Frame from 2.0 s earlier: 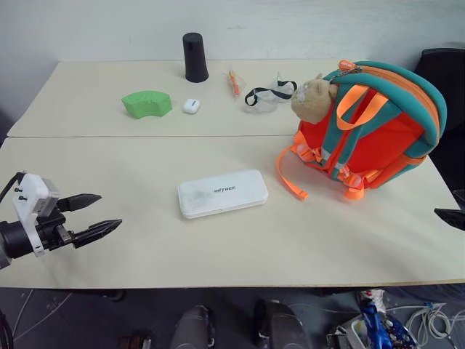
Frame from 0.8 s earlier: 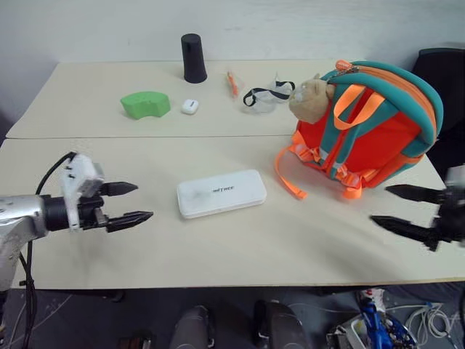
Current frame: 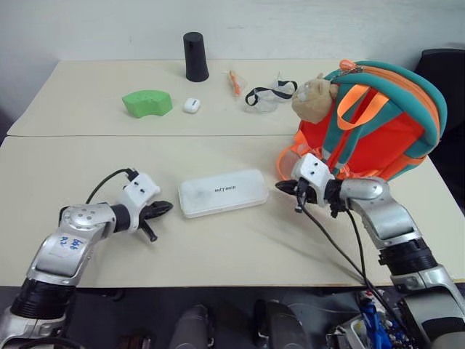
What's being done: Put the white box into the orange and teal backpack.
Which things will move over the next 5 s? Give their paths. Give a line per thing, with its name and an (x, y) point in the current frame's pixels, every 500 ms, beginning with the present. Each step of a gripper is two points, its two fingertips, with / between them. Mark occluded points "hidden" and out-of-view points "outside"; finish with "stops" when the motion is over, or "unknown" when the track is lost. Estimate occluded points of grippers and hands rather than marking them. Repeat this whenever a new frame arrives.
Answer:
white plastic box: (222, 193) (224, 189) (219, 188) (219, 191) (219, 191) (218, 185) (224, 176) (230, 170) (234, 164) (218, 149) (195, 131)
left gripper: (173, 206)/(169, 204) (184, 196)/(182, 199) (181, 194)/(173, 192) (176, 194)/(162, 183) (190, 189)/(180, 188) (209, 182)/(201, 185) (216, 174)/(207, 178) (215, 170)/(206, 174) (209, 168)/(201, 171) (199, 157)/(191, 161) (180, 140)/(174, 145)
right gripper: (275, 185)/(280, 185) (267, 188)/(270, 190) (263, 192)/(266, 192) (263, 189)/(267, 190) (262, 190)/(265, 190) (260, 191)/(264, 192) (264, 192)/(267, 193) (293, 188)/(305, 183) (339, 173)/(365, 159) (312, 129)/(320, 134) (310, 141)/(320, 142)

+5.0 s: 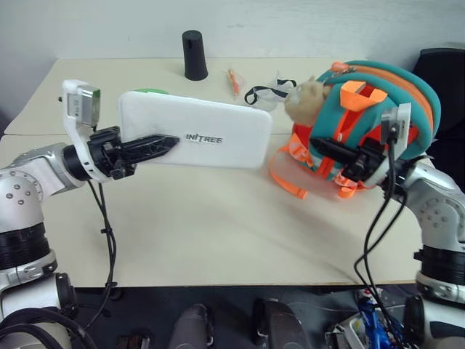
white plastic box: (195, 131) (207, 136) (218, 142) (233, 152) (253, 168) (285, 178) hidden hidden hidden hidden hidden
orange and teal backpack: (367, 121) (357, 149) (347, 177) (344, 188) (337, 186) (332, 186) (328, 185) (321, 180) (314, 175) (311, 174) (308, 175)
beige plush keychain: (306, 103) (295, 137) (284, 172) (277, 191) (269, 196) (263, 192) (257, 192) (263, 191) (268, 191) (268, 181) (235, 174)
left gripper: (180, 140)/(174, 145) (191, 146)/(184, 149) (201, 152)/(194, 154) (220, 162)/(213, 161) (243, 175)/(237, 170) (280, 185)/(274, 179) (284, 195)/(280, 184) (274, 204)/(272, 181) (264, 213)/(265, 177) (276, 198)/(269, 170) (244, 188)/(238, 162)
right gripper: (310, 141)/(320, 142) (310, 179)/(319, 176) (310, 217)/(318, 210) (308, 233)/(317, 225) (304, 232)/(314, 224) (299, 229)/(309, 221) (293, 225)/(303, 217) (289, 217)/(298, 211) (284, 209)/(294, 204) (281, 209)/(291, 203) (280, 208)/(290, 202)

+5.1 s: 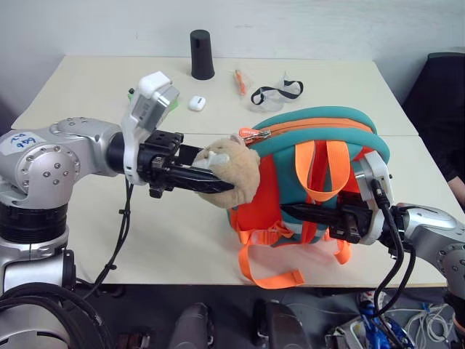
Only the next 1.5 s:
orange and teal backpack: (307, 175) (297, 175) (298, 173) (302, 172)
beige plush keychain: (227, 173) (193, 206) (202, 226) (208, 220)
left gripper: (235, 187)/(230, 160) (199, 220)/(198, 194) (208, 241)/(207, 215) (216, 236)/(211, 206)
right gripper: (280, 207)/(290, 201) (281, 205)/(291, 199) (287, 207)/(299, 198) (296, 212)/(311, 197)

